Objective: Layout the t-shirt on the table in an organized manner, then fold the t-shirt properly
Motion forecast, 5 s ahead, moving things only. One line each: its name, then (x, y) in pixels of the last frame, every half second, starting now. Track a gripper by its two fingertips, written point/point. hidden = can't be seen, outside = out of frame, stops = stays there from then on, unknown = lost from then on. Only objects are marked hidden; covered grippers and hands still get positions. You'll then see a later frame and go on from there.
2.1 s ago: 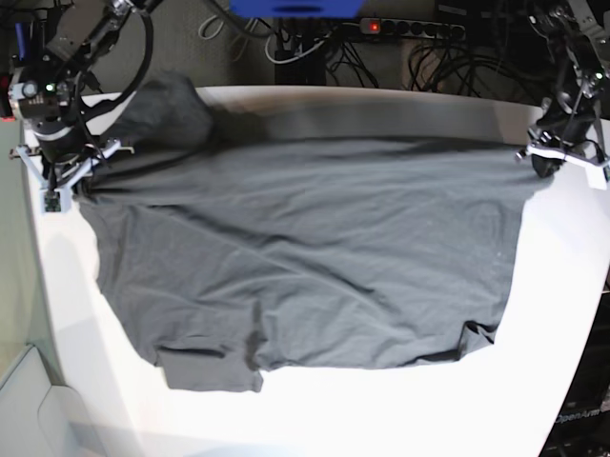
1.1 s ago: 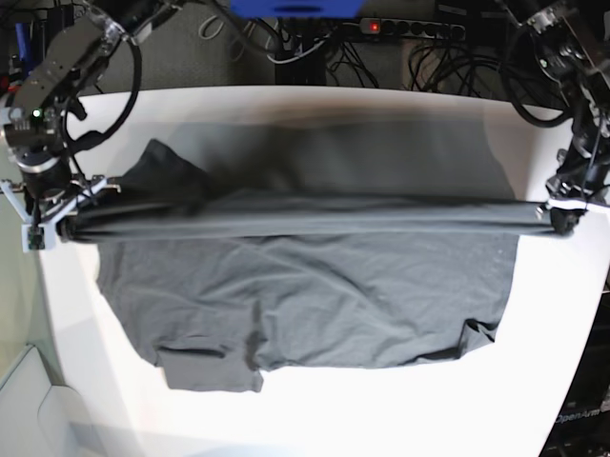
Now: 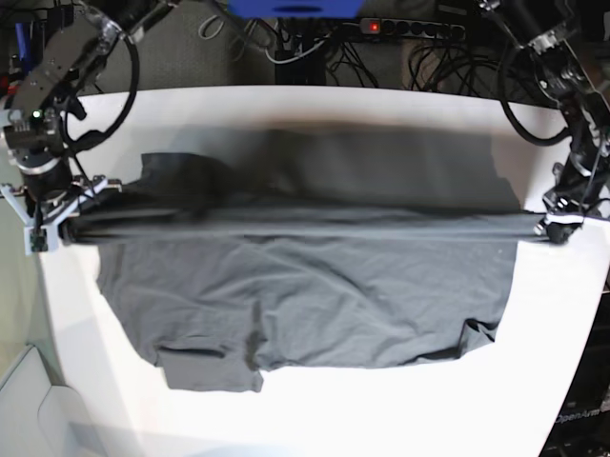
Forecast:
robot's left gripper: (557, 237)/(556, 238) (535, 259)/(534, 261) (529, 271)/(528, 272) (534, 275)/(532, 276) (529, 275)/(528, 276) (530, 275)/(529, 276) (530, 273)/(529, 274) (536, 247)/(518, 266) (551, 222)/(532, 245) (554, 215)/(525, 248) (553, 215)/(525, 248)
robot's right gripper: (76, 233)/(72, 233) (95, 250)/(92, 251) (94, 271)/(91, 271) (123, 299)/(120, 300) (125, 300)/(123, 300) (128, 299)/(125, 300) (129, 312)/(126, 313) (138, 301)/(120, 304) (138, 248)/(112, 255) (151, 211)/(124, 218) (159, 184)/(132, 192)

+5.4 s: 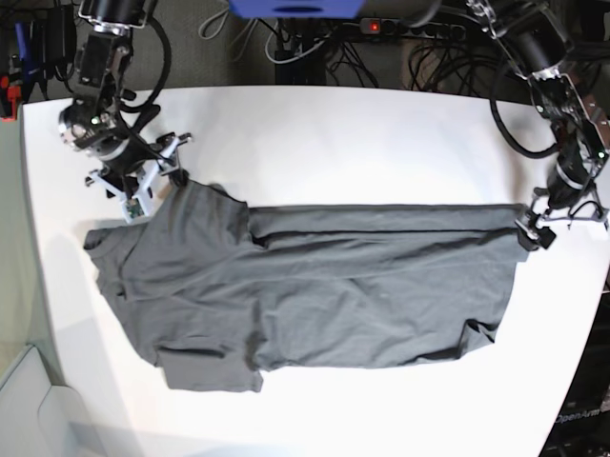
robot's left gripper: (553, 214)/(525, 248) (553, 214)/(525, 248) (553, 214)/(525, 248) (553, 213)/(525, 246) (553, 213)/(525, 246) (554, 213)/(526, 246) (554, 213)/(526, 246) (562, 235)/(534, 265) (516, 258)/(516, 258) (504, 234)/(504, 234) (522, 211)/(521, 211)
robot's right gripper: (185, 180)/(157, 190) (189, 191)/(186, 192) (176, 237)/(175, 238) (177, 291)/(176, 292) (182, 313)/(181, 314) (167, 319)/(165, 320) (173, 314)/(143, 324) (160, 285)/(133, 295) (147, 288)/(146, 289) (142, 254)/(141, 255) (142, 226)/(141, 227)

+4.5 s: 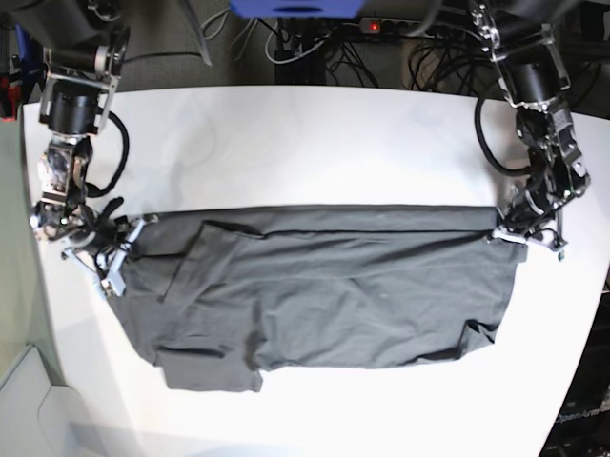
grey t-shirt: (304, 289) (308, 281) (303, 238) (300, 207) (300, 205) (300, 205) (300, 205) (300, 205) (300, 205) (304, 205) (312, 213)
robot's left gripper: (504, 234)/(504, 234) (522, 211)/(521, 211) (526, 177)/(526, 177) (536, 155)/(536, 155) (553, 172)/(553, 172) (580, 234)/(556, 246) (522, 280)/(479, 288) (500, 283)/(457, 285) (485, 288)/(471, 289) (490, 311)/(489, 311) (495, 335)/(493, 335)
robot's right gripper: (142, 254)/(141, 255) (142, 226)/(141, 227) (138, 169)/(137, 170) (132, 137)/(130, 138) (108, 150)/(107, 150) (113, 151)/(112, 151) (111, 157)/(110, 158) (111, 158)/(110, 159) (108, 167)/(107, 167) (104, 169)/(103, 169) (102, 185)/(101, 186)

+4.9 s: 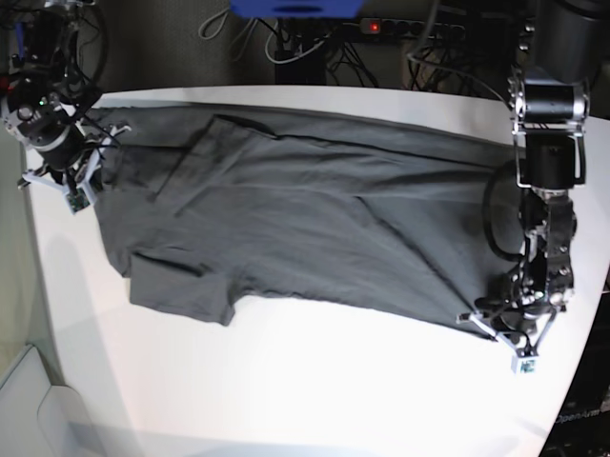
grey t-shirt: (313, 213) (312, 211) (312, 210) (312, 210) (312, 211) (312, 212) (313, 209) (313, 195) (311, 183) (309, 177) (309, 170)
robot's left gripper: (495, 335)/(493, 335) (495, 331)/(493, 331) (495, 325)/(494, 325) (495, 320)/(493, 320) (494, 318)/(493, 318) (493, 312)/(492, 312) (524, 317)/(523, 317) (542, 288)/(541, 288) (532, 247)/(531, 247) (538, 233)/(536, 233) (558, 228)/(557, 228)
robot's right gripper: (103, 186)/(102, 186) (100, 259)/(84, 264) (146, 273)/(123, 281) (129, 273)/(106, 280) (134, 257)/(112, 263) (120, 264)/(118, 265) (114, 261)/(113, 262) (106, 244)/(104, 245) (104, 209)/(102, 210) (106, 195)/(104, 196) (109, 165)/(107, 166)

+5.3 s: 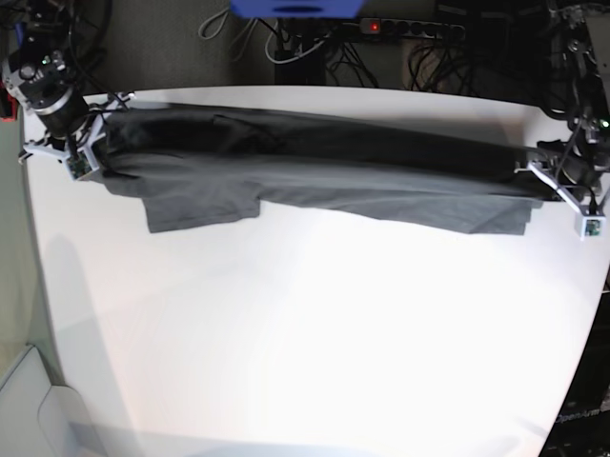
robot's left gripper: (557, 196)/(555, 196) (556, 187)/(555, 187) (561, 185)/(551, 185) (560, 185)/(534, 180) (584, 201)/(537, 198) (555, 194)/(500, 188) (531, 170)/(528, 170) (540, 173)/(539, 173) stops
robot's right gripper: (108, 165)/(106, 166) (109, 159)/(107, 160) (116, 138)/(102, 146) (93, 140)/(70, 151) (82, 156)/(59, 166) (68, 198)/(45, 206) (120, 231)/(97, 243) (171, 222)/(145, 235) (181, 213)/(153, 226) (162, 213)/(160, 214) (141, 204)/(139, 205)

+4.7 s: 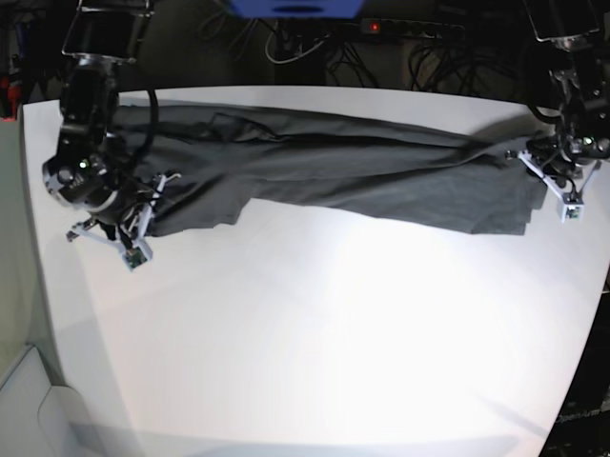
grey t-shirt: (309, 165) (311, 163) (312, 163) (313, 163) (313, 163) (313, 163) (315, 164) (316, 165) (321, 166) (313, 166) (285, 163)
robot's left gripper: (542, 173)/(541, 172) (542, 172)/(541, 172) (541, 173)/(540, 173) (543, 175)/(541, 175) (592, 190)/(544, 191) (557, 191)/(510, 188) (544, 185)/(500, 186) (525, 188)/(517, 188) (529, 187)/(525, 187) (522, 223)/(517, 222) (365, 204)/(360, 203)
robot's right gripper: (153, 226)/(151, 227) (139, 187)/(136, 188) (122, 154)/(120, 155) (128, 147)/(124, 149) (143, 135)/(115, 150) (143, 136)/(115, 151) (143, 136)/(115, 151) (144, 133)/(116, 148) (144, 134)/(116, 148) (149, 129)/(122, 143) (150, 129)/(123, 144)

